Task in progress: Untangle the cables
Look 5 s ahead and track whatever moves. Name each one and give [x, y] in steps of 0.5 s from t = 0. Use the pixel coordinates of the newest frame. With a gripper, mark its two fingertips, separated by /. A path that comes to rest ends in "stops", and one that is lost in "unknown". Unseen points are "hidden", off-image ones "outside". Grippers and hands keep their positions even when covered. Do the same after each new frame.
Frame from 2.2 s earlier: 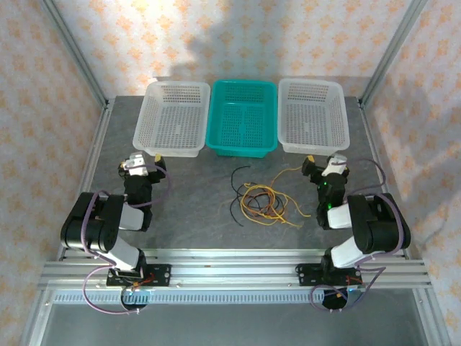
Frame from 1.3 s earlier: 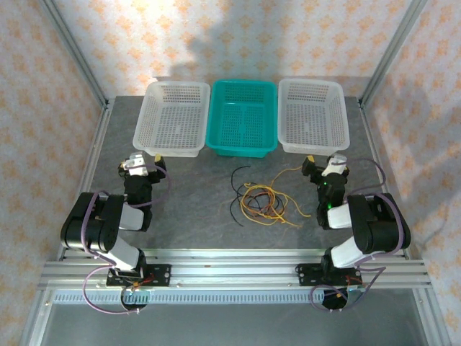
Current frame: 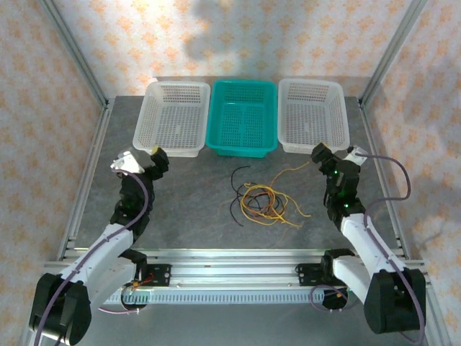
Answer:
yellow cable: [279, 193] [279, 193] [279, 193] [279, 193] [279, 193] [279, 193] [279, 193] [291, 193] [302, 192] [301, 180] [300, 178]
robot's left gripper: [132, 158]/[156, 147] [170, 160]/[195, 154] [213, 174]/[237, 174] [210, 182]/[232, 178] [228, 179]/[250, 178] [239, 180]/[260, 181] [239, 177]/[261, 177] [240, 174]/[262, 174] [253, 172]/[274, 175] [268, 164]/[285, 168] [280, 158]/[292, 163]
robot's right gripper: [324, 145]/[344, 159] [305, 145]/[326, 156] [279, 168]/[303, 175] [267, 170]/[291, 176] [299, 159]/[316, 167] [302, 158]/[317, 165] [306, 158]/[310, 160] [315, 151]/[315, 151] [323, 146]/[323, 146] [317, 133]/[317, 133] [310, 133]/[310, 133]

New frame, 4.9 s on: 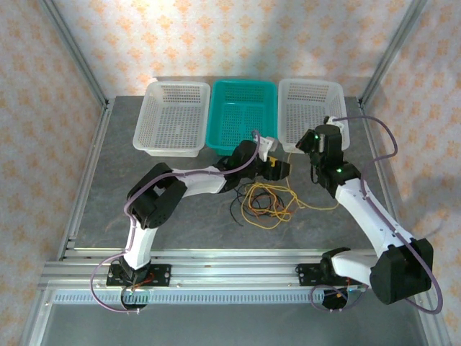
yellow cable: [300, 178] [299, 176] [294, 169] [287, 160] [283, 156] [280, 153] [271, 150] [262, 146] [255, 143] stops
yellow cable: [276, 199] [275, 199] [273, 197] [273, 193] [272, 194] [271, 192] [269, 190] [268, 188] stops
robot's left gripper: [278, 161]/[290, 166] [285, 161]/[290, 163] [285, 159]/[285, 159] [276, 146]/[276, 146] [273, 146]/[273, 146] [272, 144]/[272, 144] [263, 135]/[263, 135] [250, 134]/[250, 134] [238, 129]/[238, 129] stops
robot's right gripper: [310, 133]/[310, 133] [309, 133]/[309, 133] [307, 131]/[318, 137] [300, 157]/[317, 166] [281, 171]/[298, 177] [280, 172]/[296, 179] [285, 171]/[301, 179] [287, 171]/[303, 179] [292, 165]/[309, 173] [274, 161]/[297, 162] [259, 168]/[285, 164]

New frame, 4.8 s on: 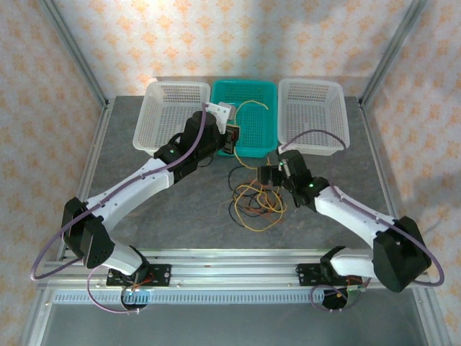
yellow cable: [254, 143] [253, 143] [247, 144] [240, 145] [233, 146] [236, 137] [246, 135] [251, 136] [253, 135] [270, 130] [297, 106]
yellow cable: [259, 208] [258, 207] [260, 204] [263, 201] [266, 197] stops
yellow cable: [267, 186] [267, 185] [270, 183] [273, 181] [277, 179] stops
orange cable: [260, 203] [259, 202] [261, 200] [264, 198] [266, 195] stops
robot's left gripper: [237, 128]/[237, 128] [237, 128]/[237, 128] [236, 130]/[237, 130] [224, 133]/[224, 133] [211, 131]/[211, 131] [212, 121]/[212, 121] [233, 122]/[233, 122] [240, 126]/[241, 126] [243, 125]/[243, 125] [230, 112]/[245, 114] [226, 108]/[243, 106]
robot's right gripper: [263, 169]/[288, 167] [261, 168]/[287, 164] [270, 167]/[295, 166] [276, 166]/[301, 167] [277, 163]/[303, 165] [282, 141]/[311, 140] [247, 142]/[272, 128] [247, 147]/[259, 138] [250, 145]/[251, 144] [257, 142]/[257, 142] [293, 110]/[293, 110]

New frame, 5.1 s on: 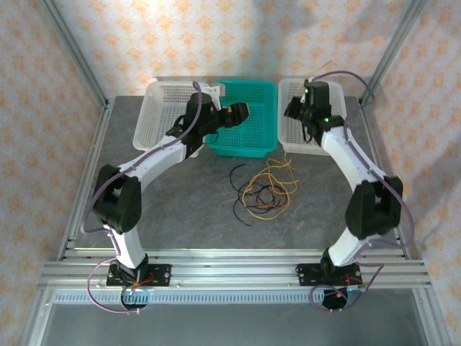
yellow cable: [303, 100] [304, 118] [302, 120] stops
yellow cable: [266, 197] [266, 197] [266, 197] [266, 197] [266, 197] [266, 197] [266, 197] [266, 197] [266, 197] [263, 190] [257, 179]
yellow cable: [279, 177] [279, 177] [279, 177] [279, 177] [279, 177] [279, 177] [279, 177] [279, 177] [279, 177] [277, 174] [274, 168]
robot's left gripper: [230, 109]/[246, 107] [249, 107]/[265, 105] [255, 108]/[272, 106] [250, 118]/[268, 117] [241, 129]/[261, 130] [237, 161]/[256, 165] [224, 188]/[241, 189] [212, 187]/[228, 185] [214, 187]/[229, 184] [219, 183]/[234, 181] [230, 182]/[243, 182]
robot's right gripper: [294, 104]/[294, 104] [293, 101]/[293, 101] [292, 108]/[292, 108] [288, 108]/[295, 111] [290, 109]/[298, 112] [287, 147]/[294, 149] [265, 173]/[272, 174] [249, 187]/[257, 188] [250, 187]/[254, 188] [252, 180]/[252, 180] [259, 161]/[259, 161]

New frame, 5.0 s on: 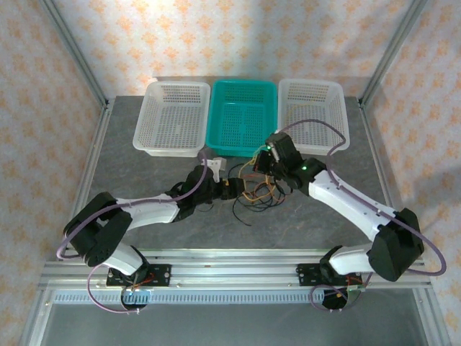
yellow cable: [257, 178] [256, 176] [254, 173] [247, 163] [232, 142] [230, 129] [242, 125] [255, 120] [268, 125] [274, 124] [279, 121]
robot's left gripper: [231, 183]/[244, 183] [243, 176]/[247, 176] [244, 172]/[244, 172] [225, 156]/[225, 156] [214, 140]/[214, 140] [211, 129]/[211, 129] [229, 124]/[229, 124] [236, 121]/[236, 121] [257, 128]/[257, 128] [261, 127]/[261, 127] [266, 121]/[266, 121]
robot's right gripper: [259, 160]/[259, 160] [258, 160]/[258, 160] [265, 160]/[265, 160] [270, 167]/[270, 167] [272, 176]/[272, 176] [269, 172]/[277, 174] [282, 148]/[298, 151] [265, 143]/[285, 136] [248, 150]/[262, 139] [248, 150]/[254, 145] [254, 145]/[254, 145]

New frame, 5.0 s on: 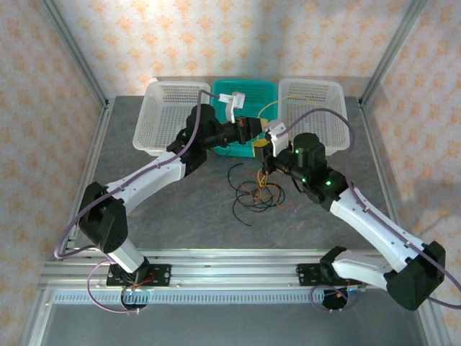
yellow cable: [279, 121] [297, 115] [318, 107] [329, 92] [322, 102] [314, 112] [307, 121] stops
robot's left gripper: [266, 121]/[266, 121] [237, 112]/[251, 114] [210, 116]/[230, 115] [235, 107]/[254, 106] [258, 123]/[275, 122] [254, 130]/[272, 129] [251, 133]/[270, 134] [256, 155]/[274, 160] [239, 176]/[257, 180] [228, 182]/[242, 181] [230, 180]/[243, 179]
robot's right gripper: [253, 145]/[254, 145] [260, 140]/[260, 140] [290, 113]/[290, 113] [300, 94]/[300, 94] [297, 102]/[297, 102] [288, 110]/[298, 109] [296, 101]/[306, 102] [314, 107]/[325, 110] [282, 152]/[291, 153] [269, 161]/[280, 166] [265, 165]/[276, 169]

